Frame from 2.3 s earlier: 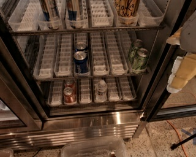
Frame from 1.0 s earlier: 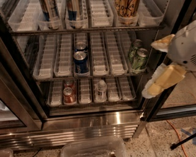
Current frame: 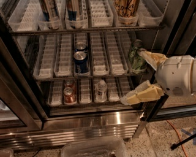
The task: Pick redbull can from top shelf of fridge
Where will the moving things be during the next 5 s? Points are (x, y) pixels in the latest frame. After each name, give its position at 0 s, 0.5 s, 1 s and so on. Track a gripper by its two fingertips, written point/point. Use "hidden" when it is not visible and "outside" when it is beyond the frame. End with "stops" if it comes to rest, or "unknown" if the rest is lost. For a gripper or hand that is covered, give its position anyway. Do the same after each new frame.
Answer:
robot gripper with yellow fingers: (121, 101)/(140, 53) (123, 98)/(147, 47) (123, 93)/(149, 41) (119, 88)/(149, 36) (112, 81)/(149, 35) (106, 71)/(145, 30) (97, 61)/(138, 25) (86, 54)/(130, 23) (84, 53)/(130, 21) (79, 50)/(125, 19) (75, 47)/(121, 17)

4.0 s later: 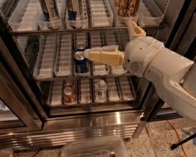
robot gripper with yellow fingers: (84, 53)/(130, 21) (79, 50)/(125, 19) (75, 47)/(121, 17) (70, 43)/(117, 14) (65, 39)/(112, 11) (63, 34)/(112, 10) (64, 32)/(114, 9) (60, 35)/(108, 13) (57, 36)/(105, 15) (51, 31)/(99, 9) (52, 30)/(100, 8)

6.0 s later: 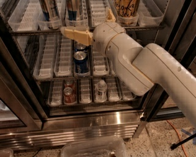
robot gripper with yellow fingers: (61, 30)/(108, 8) (64, 27)/(103, 9) (73, 19)/(93, 10) (75, 18)/(91, 11) (73, 19)/(93, 10) (68, 22)/(95, 9) (66, 23)/(94, 10) (68, 19)/(89, 9) (68, 16)/(88, 7) (64, 17)/(88, 5) (62, 16)/(87, 4)

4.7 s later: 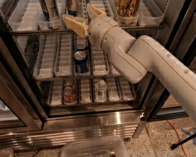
silver and blue Red Bull can: (75, 11) (75, 11) (75, 11) (75, 11) (75, 10) (75, 10) (76, 9) (74, 6) (73, 3) (72, 2) (70, 3)
robot gripper with yellow fingers: (63, 17)/(88, 5) (61, 16)/(86, 3) (59, 14)/(84, 1) (60, 12)/(83, 0) (66, 9)/(81, 1) (65, 9)/(81, 1) (66, 9)/(81, 0) (64, 6)/(80, 0) (63, 2)/(80, 0) (62, 1)/(78, 0) (59, 2)/(76, 0)

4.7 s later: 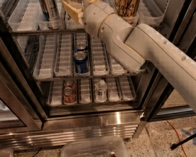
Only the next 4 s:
silver and blue Red Bull can: (72, 2) (69, 4) (68, 5) (67, 7) (67, 12) (67, 17) (69, 22) (72, 27) (76, 36)
robot gripper with yellow fingers: (62, 1)/(78, 0) (58, 3)/(75, 0) (56, 4)/(73, 0) (55, 6)/(73, 0) (55, 12)/(72, 2) (57, 21)/(73, 6) (59, 28)/(76, 12) (62, 35)/(79, 19) (66, 47)/(83, 30)

